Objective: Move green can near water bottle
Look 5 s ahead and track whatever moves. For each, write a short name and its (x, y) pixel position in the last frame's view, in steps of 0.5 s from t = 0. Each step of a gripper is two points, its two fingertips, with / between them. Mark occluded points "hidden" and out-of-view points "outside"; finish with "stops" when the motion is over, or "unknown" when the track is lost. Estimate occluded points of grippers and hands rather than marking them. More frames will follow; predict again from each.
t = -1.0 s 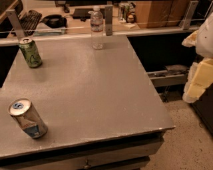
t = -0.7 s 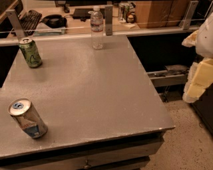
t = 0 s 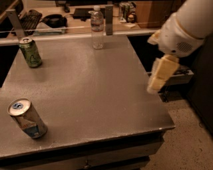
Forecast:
green can: (31, 53) (31, 53) (31, 53) (31, 53) (31, 53) (31, 53) (31, 53) (29, 53) (28, 53) (40, 48) (66, 46)
robot gripper: (152, 91)/(149, 41) (114, 85)/(115, 39) (91, 79)/(94, 35) (73, 74)/(76, 33) (57, 71)/(62, 34) (42, 69)/(49, 36) (27, 67)/(37, 39) (24, 62)/(33, 42) (21, 57)/(29, 45) (34, 52)/(42, 40) (60, 51)/(68, 38)

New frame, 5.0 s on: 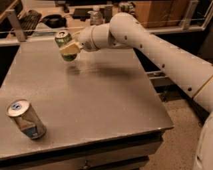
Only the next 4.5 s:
green can: (66, 46) (84, 45) (103, 44) (105, 41) (109, 40) (109, 38) (109, 37) (109, 40) stops
robot gripper: (60, 51)/(68, 38) (78, 49)/(86, 38) (96, 48)/(104, 38) (98, 44)/(107, 35) (102, 42)/(111, 34) (102, 41)/(110, 33) (102, 39)/(110, 31) (100, 45)/(115, 28) (105, 49)/(123, 27) (119, 58)/(135, 31)

